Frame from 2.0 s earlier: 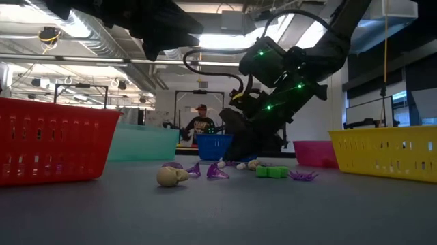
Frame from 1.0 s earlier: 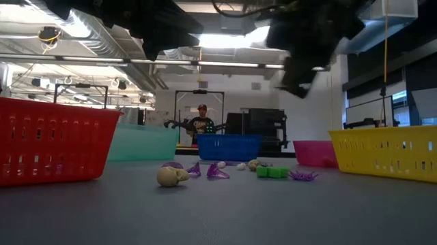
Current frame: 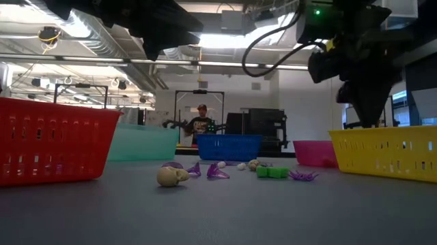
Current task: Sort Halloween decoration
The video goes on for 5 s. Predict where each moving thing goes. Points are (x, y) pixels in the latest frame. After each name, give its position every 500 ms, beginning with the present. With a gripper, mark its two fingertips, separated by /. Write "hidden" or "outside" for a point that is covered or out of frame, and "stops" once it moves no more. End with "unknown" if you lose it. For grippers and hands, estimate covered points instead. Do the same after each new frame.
robot's left gripper: (202, 41)/(202, 28) (215, 19)/(215, 4) (247, 19)/(250, 4) (246, 92)/(255, 85) (235, 136)/(244, 134) (222, 161)/(231, 162) (217, 163)/(226, 164) (216, 171)/(227, 171) (217, 171)/(223, 171) (219, 172)/(220, 172) (220, 166)/(220, 166)
robot's right gripper: (375, 122)/(369, 128) (370, 123)/(364, 129) (369, 123)/(363, 129) (364, 122)/(358, 128) (363, 122)/(358, 128) (359, 121)/(353, 128) stops

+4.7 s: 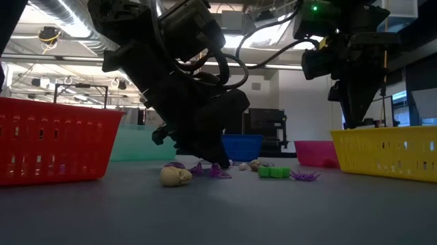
small white skull: (229, 163) hidden hidden hidden hidden (369, 86) hidden hidden hidden hidden hidden
robot's left gripper: (219, 172)/(220, 172) (228, 151)/(228, 151) (273, 85)/(273, 84) (287, 43)/(287, 43) (338, 7)/(339, 7) (363, 77)/(364, 77) (366, 90)/(372, 88) (348, 87)/(362, 83) (311, 59)/(322, 52) (240, 10)/outside (191, 44)/(191, 32)
robot's right gripper: (357, 122)/(352, 128) (360, 121)/(354, 127) (319, 71)/(314, 81) (275, 12)/(273, 22) outside outside outside outside outside outside (240, 47)/(238, 54)

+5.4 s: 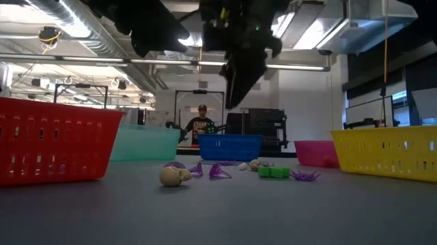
robot's left gripper: (188, 50)/(188, 37) (189, 48)/(189, 35) (186, 45)/(183, 30) (156, 54)/(148, 36) (157, 54)/(148, 35) (158, 53)/(150, 34) stops
robot's right gripper: (233, 107)/(229, 110) (222, 134)/(218, 133) (227, 130)/(223, 128) (226, 126)/(224, 124) (224, 133)/(221, 134) (227, 149)/(224, 149) (230, 164)/(227, 163) (229, 165)/(225, 163) stops

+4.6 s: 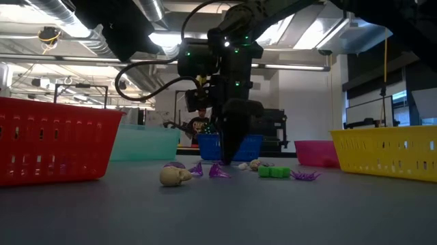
purple toy spider: (229, 163) (230, 156) (232, 148) (232, 138) (225, 123) hidden hidden hidden hidden hidden hidden
robot's left gripper: (159, 51)/(151, 32) (159, 51)/(151, 32) (165, 37)/(158, 16) (176, 12)/outside (176, 12)/outside (176, 12)/outside (185, 12)/outside outside outside (252, 29)/(254, 6) (208, 112)/(210, 107)
robot's right gripper: (227, 164)/(227, 164) (227, 164)/(227, 164) (234, 147)/(234, 147) (232, 126)/(232, 126) (226, 116)/(226, 116) (226, 116)/(226, 116) (244, 96)/(243, 97) (271, 51)/(268, 57) (317, 45)/(312, 51) (347, 23)/(336, 34) (345, 12)/(333, 23)

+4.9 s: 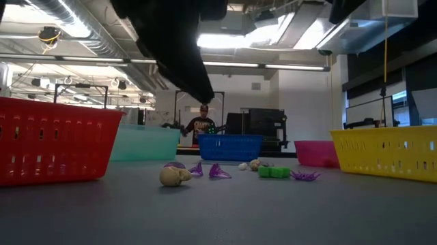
translucent purple ring: (174, 168) (174, 168) (174, 168) (173, 168) (172, 168) (171, 168) (172, 167) (173, 167) (180, 165) (190, 153) (195, 110)
robot's left gripper: (208, 103)/(209, 97) (184, 138)/(183, 138) (174, 151)/(173, 153) (176, 159)/(176, 161) (175, 165)/(176, 165) (172, 166)/(172, 166) (167, 167)/(167, 167) (167, 167)/(167, 167) (171, 166)/(171, 166) (180, 161)/(180, 161) (187, 95)/(187, 95)
robot's right gripper: (346, 11)/(334, 23) (341, 14)/(330, 25) (338, 15)/(327, 25) stops

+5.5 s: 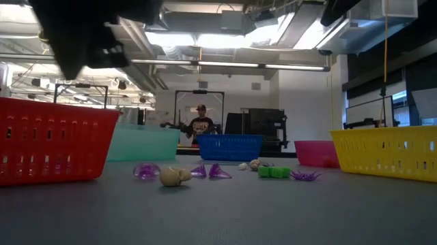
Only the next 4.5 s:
red plastic basket: (55, 142) (55, 142) (55, 142) (55, 142) (54, 142) (50, 142) (46, 142) (42, 142) stops
robot's left gripper: (70, 77)/(70, 77) (157, 46)/(157, 45) (185, 90)/(182, 74) (176, 137)/(177, 122) (165, 168)/(165, 162) (148, 181)/(145, 179) (144, 171)/(140, 168) (151, 164)/(148, 160) (148, 169)/(144, 168) (145, 177)/(140, 177)

